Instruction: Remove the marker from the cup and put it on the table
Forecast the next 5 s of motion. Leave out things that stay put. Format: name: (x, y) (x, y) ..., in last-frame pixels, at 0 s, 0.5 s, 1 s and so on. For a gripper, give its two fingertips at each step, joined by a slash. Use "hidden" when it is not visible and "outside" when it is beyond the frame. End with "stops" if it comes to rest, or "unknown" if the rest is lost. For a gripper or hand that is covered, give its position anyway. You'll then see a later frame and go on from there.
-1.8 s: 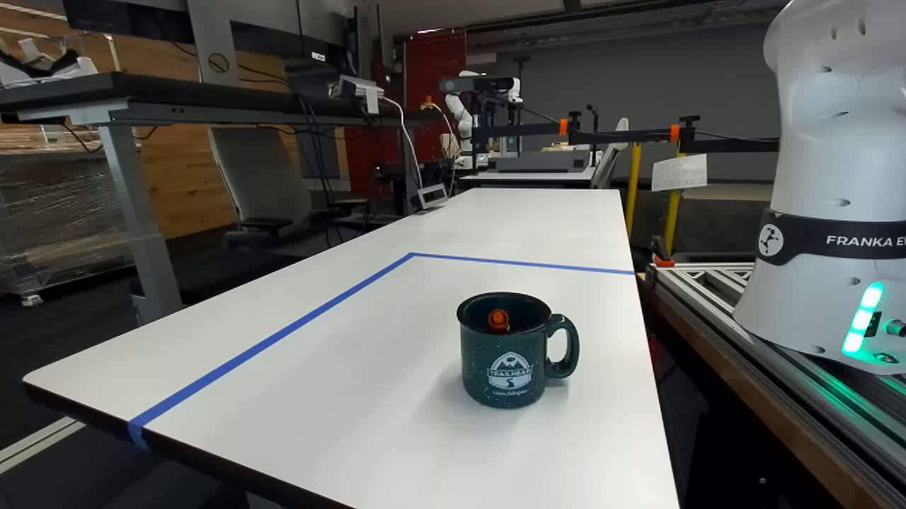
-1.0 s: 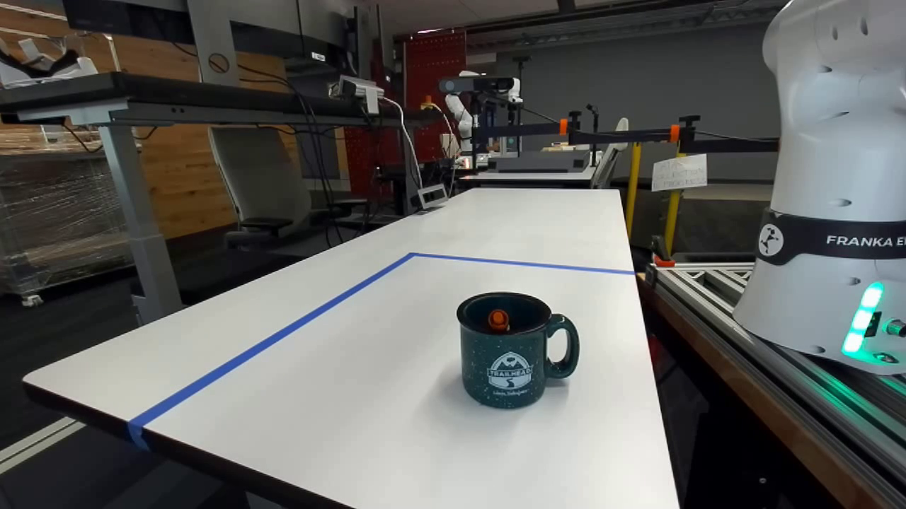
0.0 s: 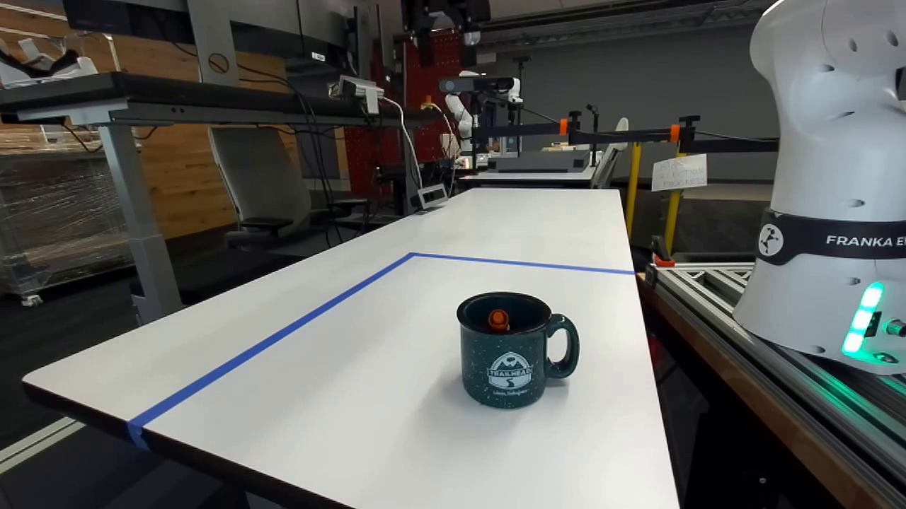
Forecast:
gripper: (429, 66)/(468, 67) (417, 71)/(461, 71) (398, 109)/(447, 115) (389, 127)/(460, 130) (412, 151)/(495, 145) (435, 188)/(520, 177) (455, 228)/(539, 216) (461, 256)/(543, 246) (465, 269)/(541, 261) (479, 286)/(526, 282) (480, 297)/(525, 293)

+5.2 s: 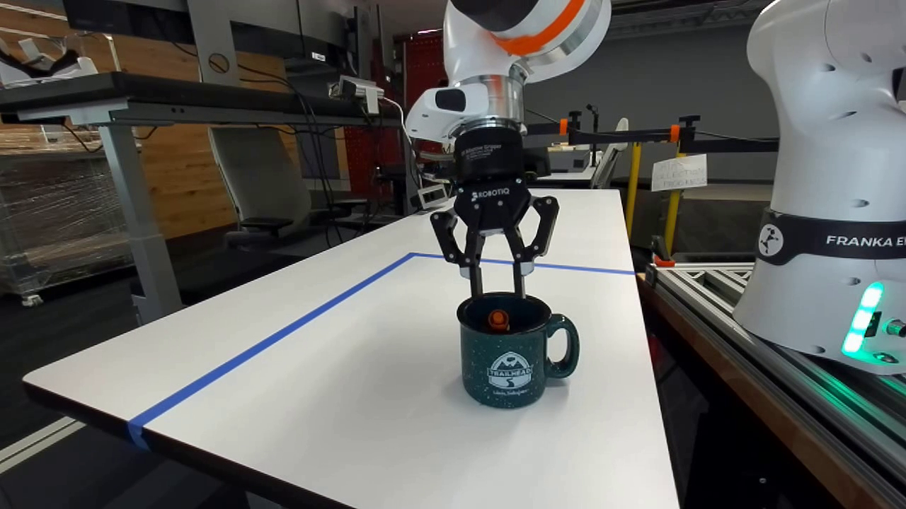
marker with orange cap: (503, 344) (501, 344) (497, 345) (492, 345) (490, 339) (472, 287) (461, 231) (475, 235) (498, 273) hidden hidden
gripper: (480, 302)/(520, 299) (482, 314)/(510, 314) (473, 323)/(517, 323) (481, 327)/(498, 328) (475, 323)/(493, 323) (455, 279)/(473, 280) (442, 207)/(457, 207) (459, 216)/(470, 216) (482, 268)/(492, 269) (493, 296)/(503, 298) (471, 294)/(500, 301)

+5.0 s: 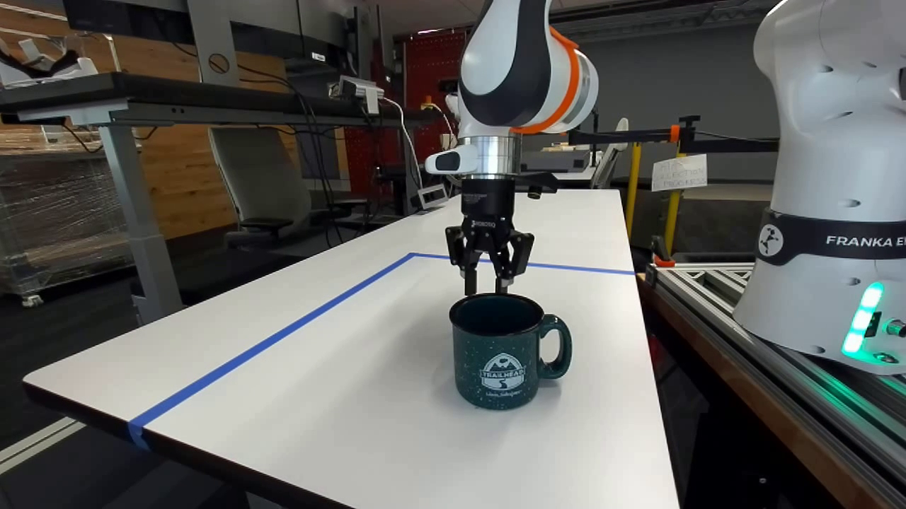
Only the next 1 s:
gripper: (471, 294)/(500, 301) (461, 263)/(511, 270) (464, 215)/(507, 215)

